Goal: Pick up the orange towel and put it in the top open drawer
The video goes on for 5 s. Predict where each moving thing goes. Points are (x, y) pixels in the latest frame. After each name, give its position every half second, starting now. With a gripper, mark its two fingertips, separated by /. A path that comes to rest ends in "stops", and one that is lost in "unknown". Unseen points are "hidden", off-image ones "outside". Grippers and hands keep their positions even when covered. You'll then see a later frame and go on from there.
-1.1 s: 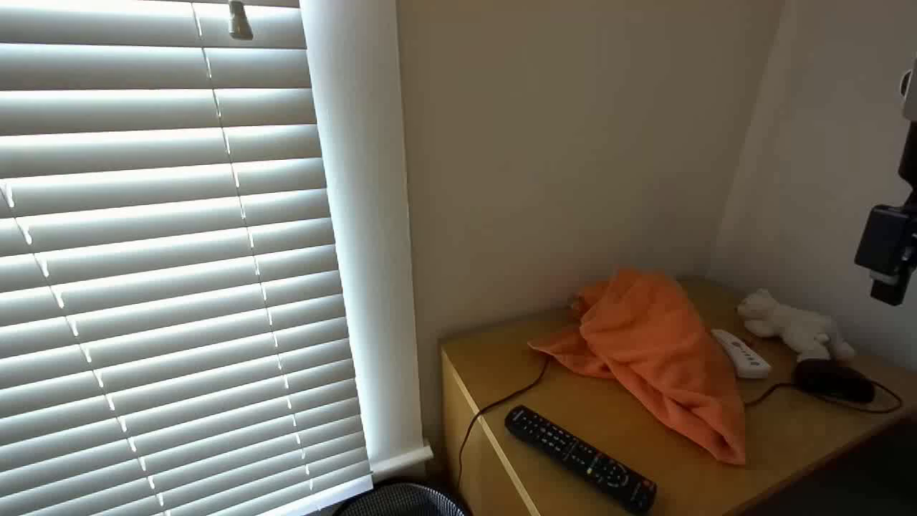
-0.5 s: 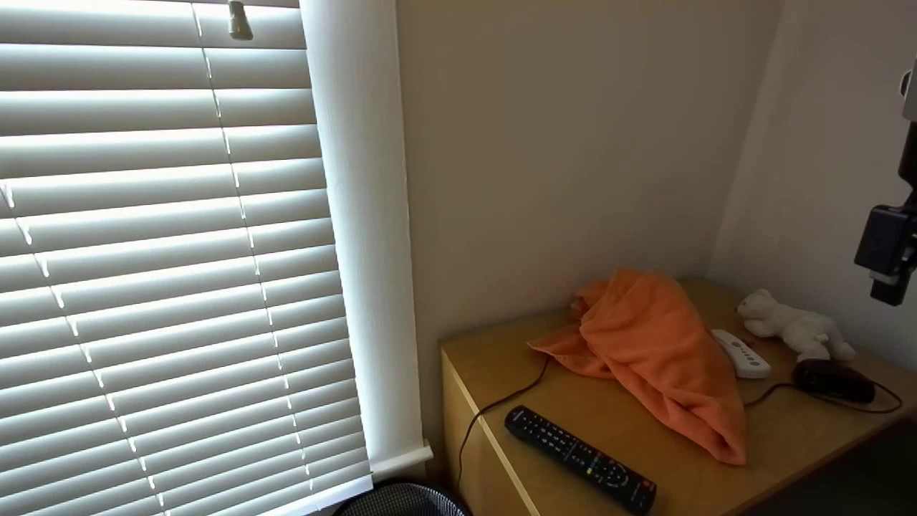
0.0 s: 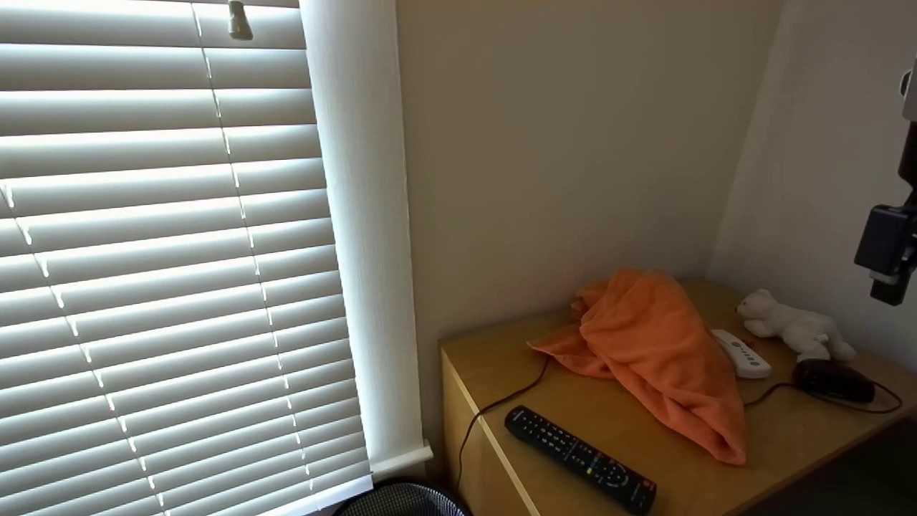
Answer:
orange towel: (652, 351) (652, 351) (652, 351) (652, 351) (652, 351) (652, 351) (652, 351) (667, 345) (682, 339) (707, 333) (774, 326)
black robot gripper: (885, 301)/(916, 272) (884, 301)/(916, 273) (868, 308)/(916, 280) (835, 294)/(900, 269) (777, 285)/(831, 275) (712, 298)/(755, 294) (673, 318)/(709, 311) (689, 304)/(715, 299) (705, 291)/(720, 286) (718, 280)/(725, 277) outside

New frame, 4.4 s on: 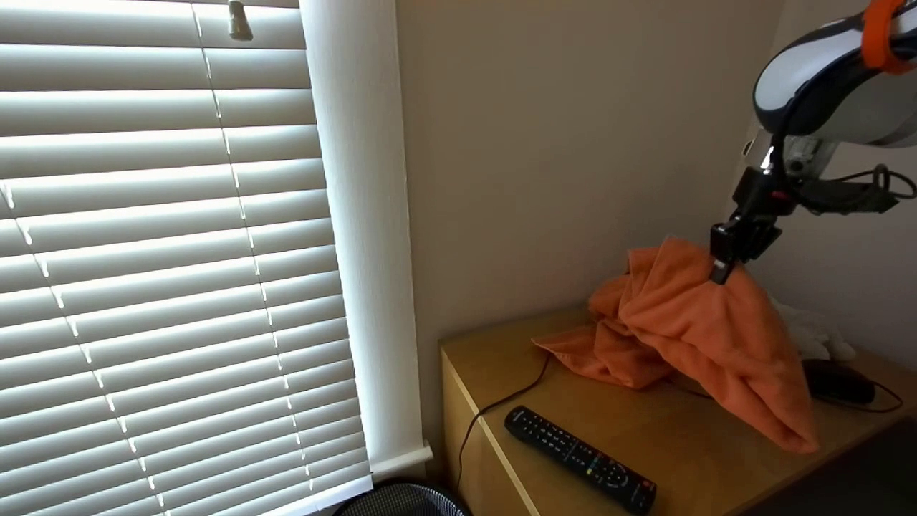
orange towel: (693, 334) (761, 327) (828, 321) (870, 356) (895, 418) (905, 453) (898, 457) (894, 473) (885, 490) (865, 498) (845, 506)
black robot gripper: (718, 280)/(725, 277) outside outside outside outside outside outside outside (900, 410)/(909, 411) (904, 361)/(913, 367) (908, 311)/(916, 322)

